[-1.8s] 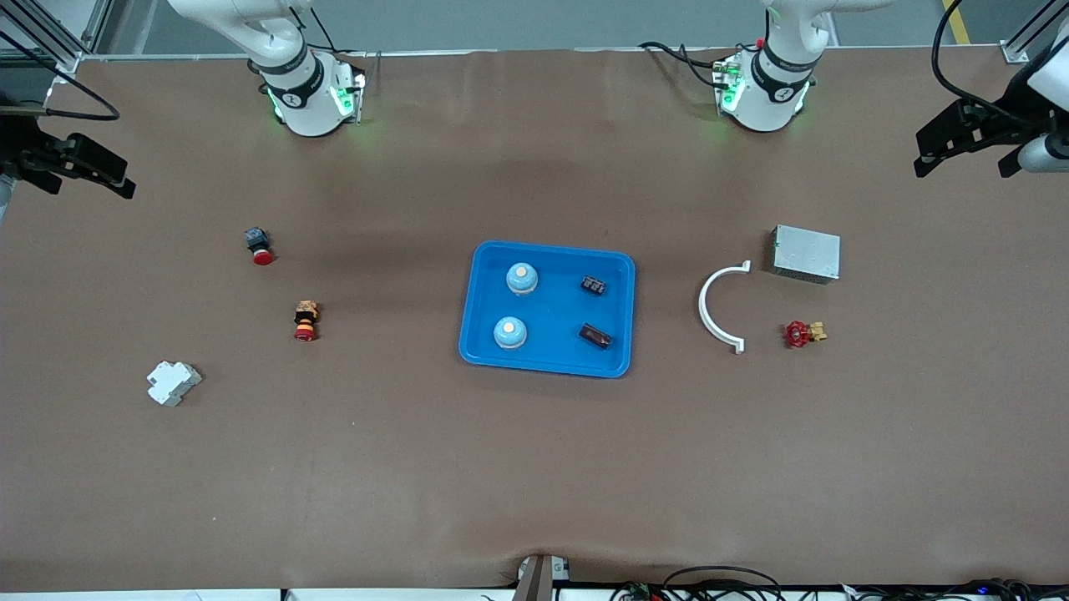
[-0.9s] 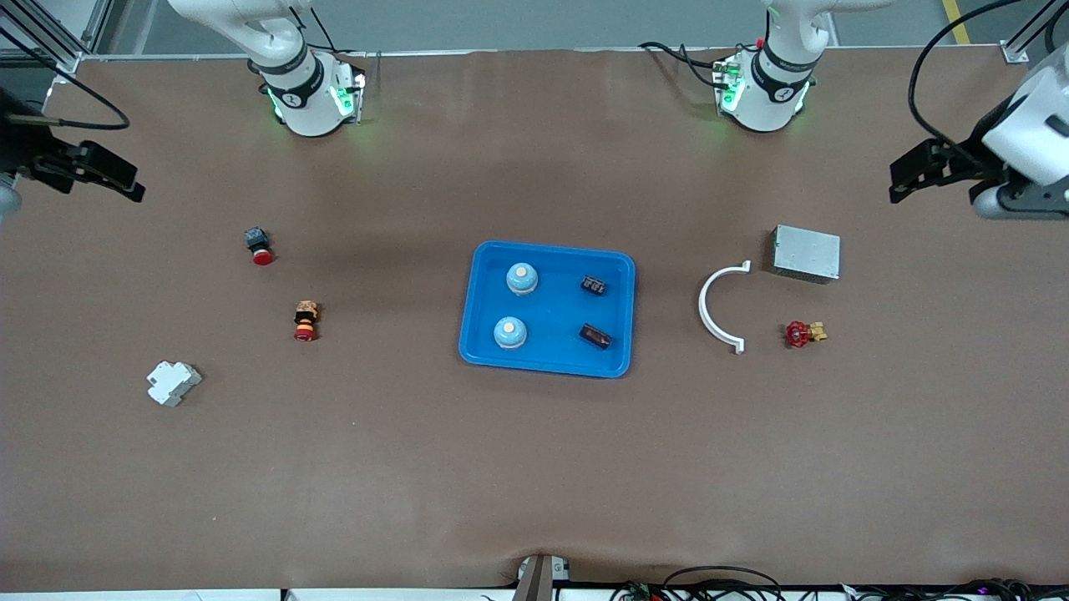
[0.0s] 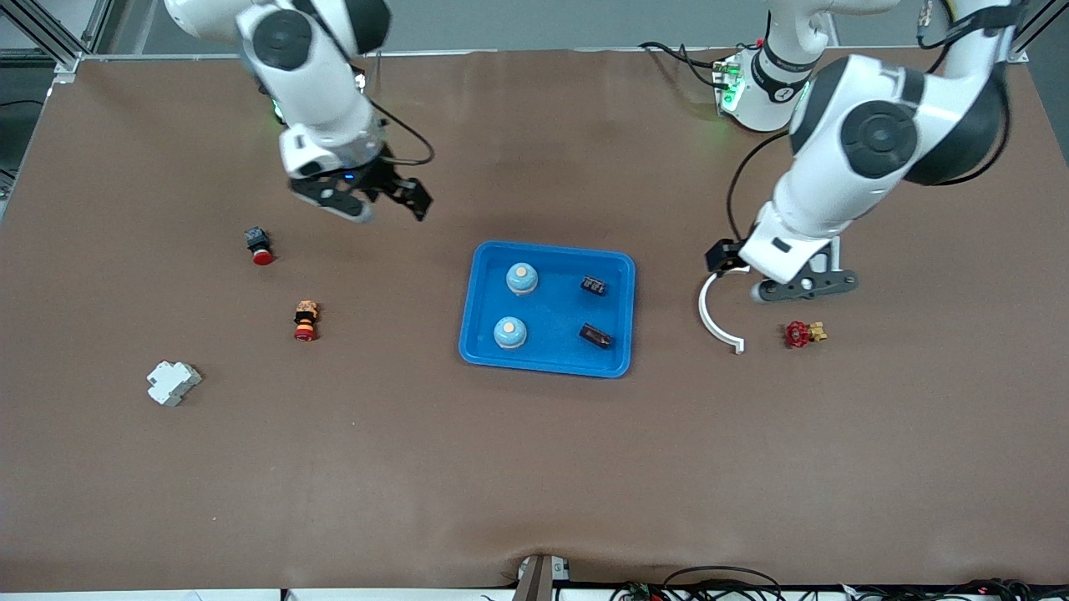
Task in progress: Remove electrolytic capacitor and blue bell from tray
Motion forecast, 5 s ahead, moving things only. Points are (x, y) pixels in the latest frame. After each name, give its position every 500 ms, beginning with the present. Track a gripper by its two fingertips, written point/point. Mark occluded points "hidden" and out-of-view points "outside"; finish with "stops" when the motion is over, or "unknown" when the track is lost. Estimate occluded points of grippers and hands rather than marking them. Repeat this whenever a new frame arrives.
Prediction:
light blue bell: (521, 277) (521, 277) (521, 277) (521, 277) (521, 277) (521, 277) (521, 276) (493, 270) (423, 265) (340, 261) (309, 263)
robot's left gripper: (721, 272)/(776, 265) (642, 286)/(687, 266) (599, 297)/(629, 272) (586, 293)/(606, 270) (586, 291)/(598, 275) (588, 292)/(596, 281) (610, 305)/(619, 292) (713, 308)/(724, 296) (750, 311)/(761, 300) (756, 318)/(772, 303) (732, 343)/(762, 312)
robot's right gripper: (376, 199)/(419, 217) (448, 221)/(486, 242) (486, 242)/(521, 266) (500, 260)/(534, 283) (503, 266)/(536, 289) (507, 266)/(539, 287) (513, 269)/(535, 284) (480, 256)/(505, 272) (394, 253)/(426, 262) (308, 256)/(341, 259) (296, 258)/(327, 260)

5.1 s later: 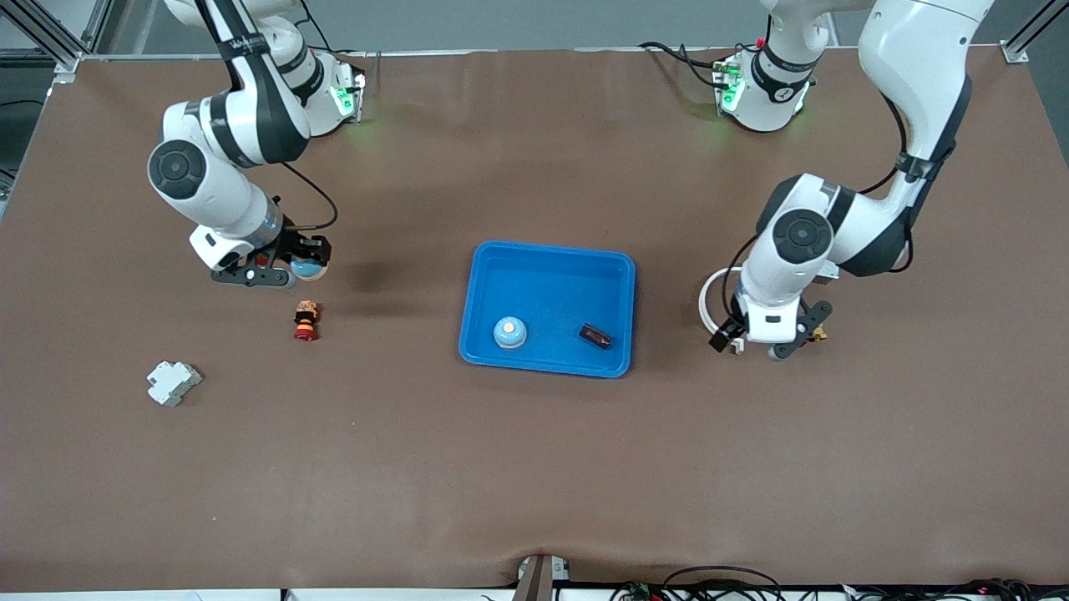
light blue bell: (307, 264) (282, 267) (257, 279) (258, 287) stops
dark brown electrolytic capacitor: (596, 336) (596, 336) (596, 336) (596, 336) (596, 336) (602, 338) (637, 345) (707, 357) (763, 357) (822, 352) (849, 352)
robot's left gripper: (721, 345)/(752, 314) (644, 353)/(671, 321) (596, 348)/(620, 316) (576, 342)/(595, 318) (589, 343)/(599, 329) (594, 344)/(602, 332) (633, 353)/(642, 340) (708, 360)/(718, 348) (761, 359)/(773, 348) (821, 354)/(836, 346) (848, 352)/(864, 349)
robot's right gripper: (292, 260)/(323, 261) (267, 264)/(296, 265) (243, 276)/(271, 276) (244, 287)/(271, 286) (245, 289)/(272, 288) (246, 291)/(273, 290) (241, 295)/(275, 295) (239, 296)/(279, 296) (239, 298)/(279, 298) (221, 288)/(264, 287) (302, 276)/(346, 288)

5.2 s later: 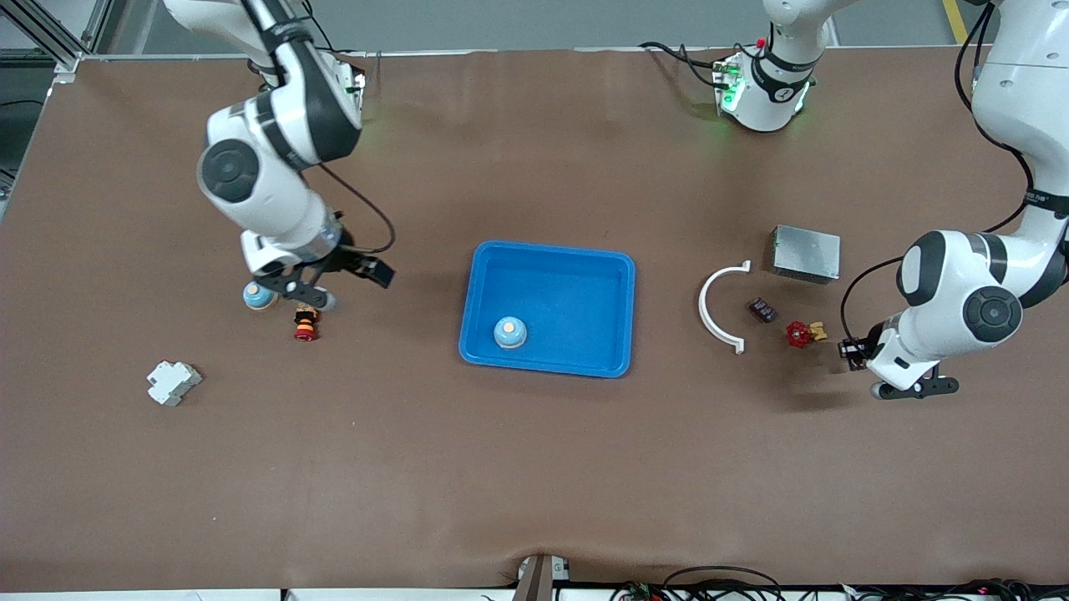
light blue bell: (509, 332) (509, 332) (509, 332) (509, 332) (509, 332) (509, 331) (507, 328) (461, 341) (348, 380) (281, 391) (240, 387)
robot's left gripper: (846, 355)/(862, 353) (849, 358)/(865, 358) (835, 364)/(880, 367) (869, 342)/(929, 346) (909, 305)/(978, 306) (919, 264)/(993, 264) (908, 238)/(984, 236) (904, 215)/(982, 210) (881, 199)/(956, 199) (889, 198)/(963, 197) (887, 180)/(962, 179)
robot's right gripper: (341, 268)/(384, 283) (436, 279)/(476, 302) (486, 301)/(522, 325) (494, 309)/(527, 334) (497, 314)/(530, 339) (505, 321)/(526, 338) (501, 307)/(524, 326) (447, 323)/(476, 337) (322, 373)/(355, 379) (246, 395)/(278, 394) (223, 383)/(252, 379)

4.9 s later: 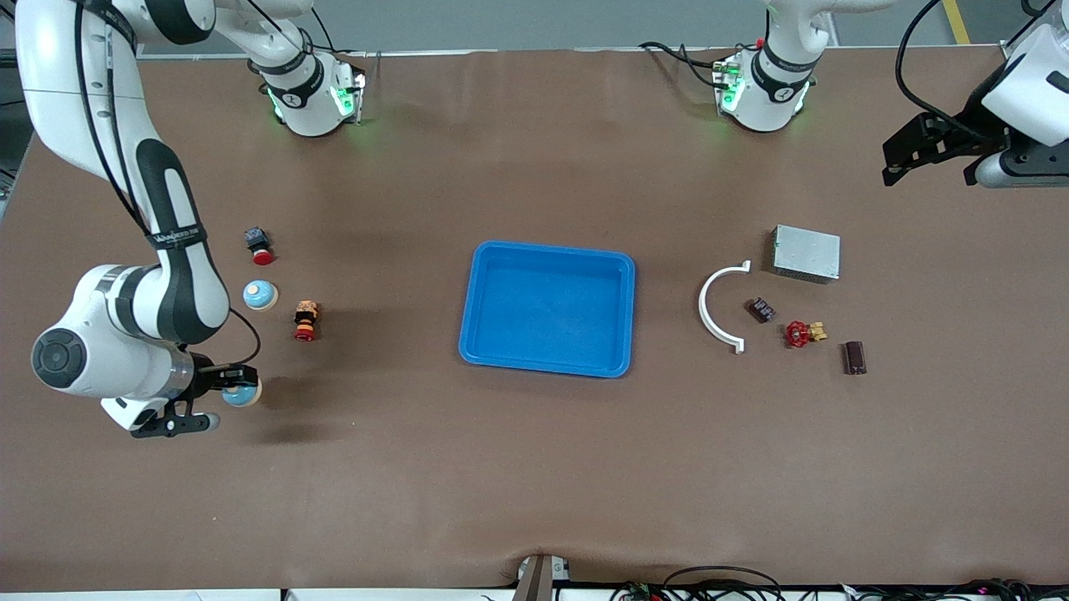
light blue bell: (241, 389) (238, 376) (240, 365) (241, 354) stops
robot's right gripper: (224, 385)/(254, 382) (222, 373)/(250, 368) (224, 361)/(251, 356) (225, 351)/(252, 347) (225, 345)/(252, 341) (221, 344)/(252, 339) (213, 344)/(254, 337) (201, 346)/(244, 338) (210, 347)/(257, 345) (174, 317)/(231, 317) (110, 299)/(171, 301)

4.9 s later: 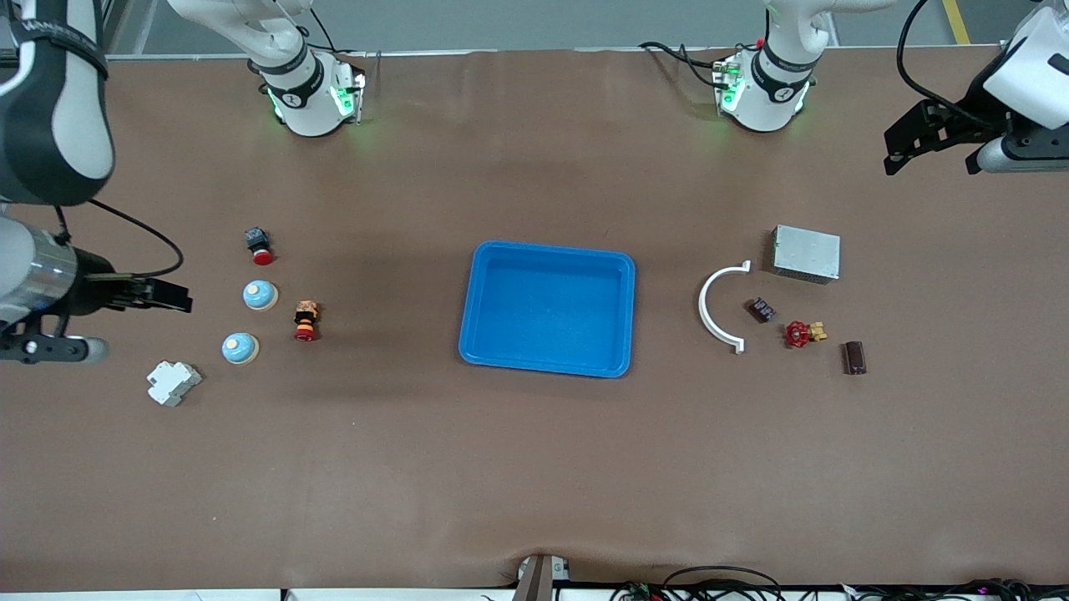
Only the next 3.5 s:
robot's right gripper: (126, 304)/(186, 305) (67, 285)/(133, 285) (37, 266)/(104, 266) (24, 245)/(94, 243) (40, 233)/(111, 231) (52, 219)/(122, 217) (48, 214)/(118, 212) (47, 211)/(116, 213)

